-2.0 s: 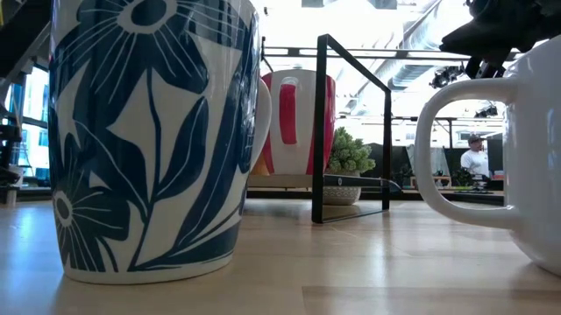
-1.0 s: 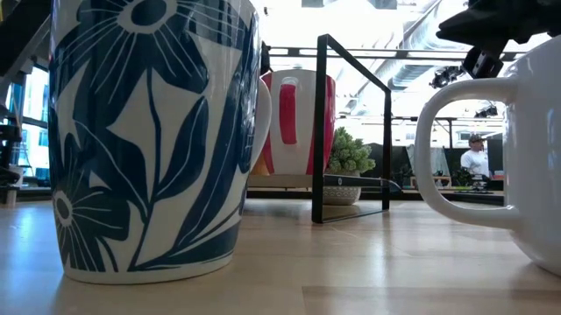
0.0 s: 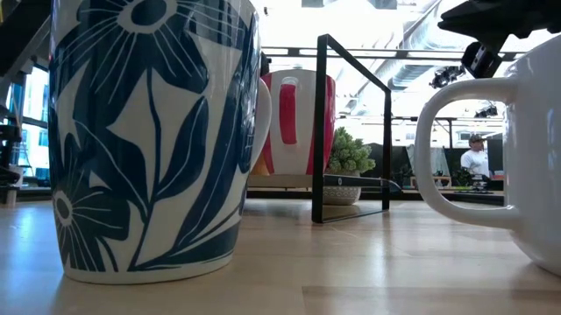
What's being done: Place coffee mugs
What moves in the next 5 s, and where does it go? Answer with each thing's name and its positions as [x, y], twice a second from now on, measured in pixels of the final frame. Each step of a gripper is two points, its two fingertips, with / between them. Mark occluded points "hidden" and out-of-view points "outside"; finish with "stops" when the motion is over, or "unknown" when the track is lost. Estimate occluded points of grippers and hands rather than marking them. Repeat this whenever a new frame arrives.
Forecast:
robot's left gripper: [211, 140]/[211, 140] [216, 141]/[216, 141] [217, 141]/[217, 141] [217, 141]/[217, 141] [214, 143]/[215, 143] [211, 142]/[211, 142] [209, 142]/[210, 142] [207, 134]/[209, 135] [214, 90]/[218, 86] [207, 34]/[209, 22] [172, 29]/[170, 7]
robot's right gripper: [442, 21]/[441, 23] [442, 21]/[441, 23] [442, 21]/[441, 23] [444, 19]/[443, 21] [444, 17]/[443, 20] [445, 17]/[444, 19] [449, 14]/[447, 17] [449, 14]/[447, 17] [449, 14]/[447, 17] outside outside

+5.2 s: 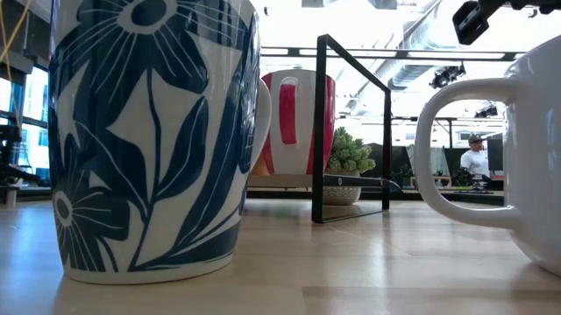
robot's right gripper: outside outside outside outside outside outside outside outside outside [189, 27]/[202, 56] [174, 56]/[189, 81]

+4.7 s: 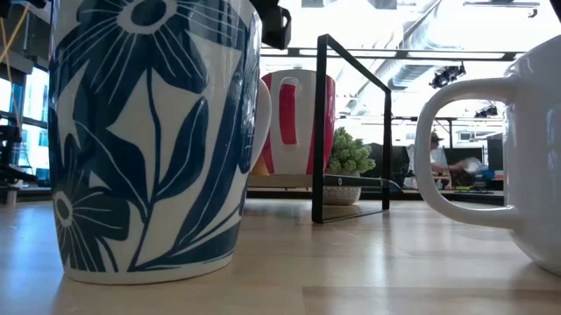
blue floral mug: [155, 136] [152, 136] [151, 136] [149, 136] [66, 44] hidden hidden hidden hidden [316, 89] [320, 89]
robot's left gripper: outside outside outside outside outside outside outside outside outside [156, 5]/outside [156, 5]/outside
robot's right gripper: [186, 38]/[199, 64] [159, 83]/[176, 107] [149, 106]/[167, 127] [151, 132]/[161, 141] [97, 32]/[98, 32] outside outside outside [308, 52]/[308, 52] [301, 87]/[301, 87] [322, 96]/[322, 96]

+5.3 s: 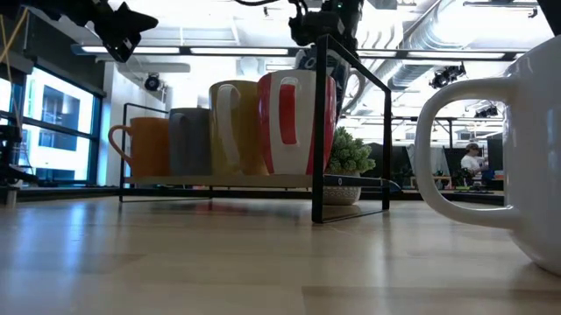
blue floral mug: [323, 88] [327, 97] [327, 109] [324, 121] [322, 127] [324, 128] [325, 130] [324, 132] stops
robot's right gripper: [323, 95]/[323, 95] [328, 101]/[328, 101] [330, 113]/[330, 113] [328, 129]/[328, 129] [327, 130]/[327, 130] [331, 130]/[331, 130] [331, 138]/[331, 138] [326, 139]/[328, 139] [331, 138]/[336, 138] [323, 111]/[328, 113] [294, 76]/[299, 80]

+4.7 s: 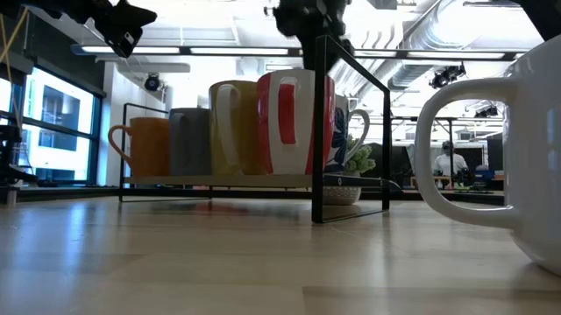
blue floral mug: [323, 135] [323, 135] [323, 135] [326, 135] [336, 134] [345, 133] stops
robot's right gripper: [309, 83]/[315, 86] [288, 85]/[292, 88] [285, 98]/[287, 100] [287, 108]/[290, 110] [296, 110]/[298, 111] [303, 111]/[304, 112] [277, 76]/[279, 77] outside outside outside outside

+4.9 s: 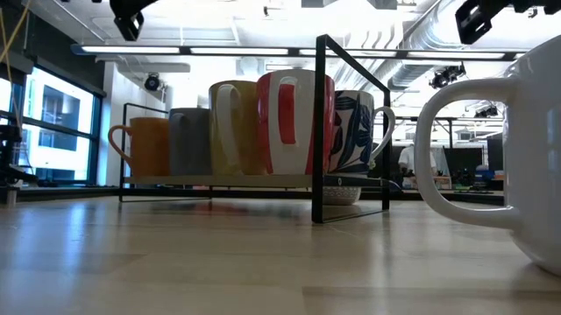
plain white mug: [539, 156] [539, 156] [539, 156] [539, 156] [539, 156] [540, 155] [527, 155] [517, 156] [507, 143] [456, 39] hidden
robot's right gripper: outside outside [509, 7]/[483, 40] [531, 70]/[502, 97] outside/[519, 113] outside/[538, 141] [497, 158]/[465, 175] [505, 163]/[475, 181] [490, 221]/[474, 225] [404, 109]/[404, 109] outside

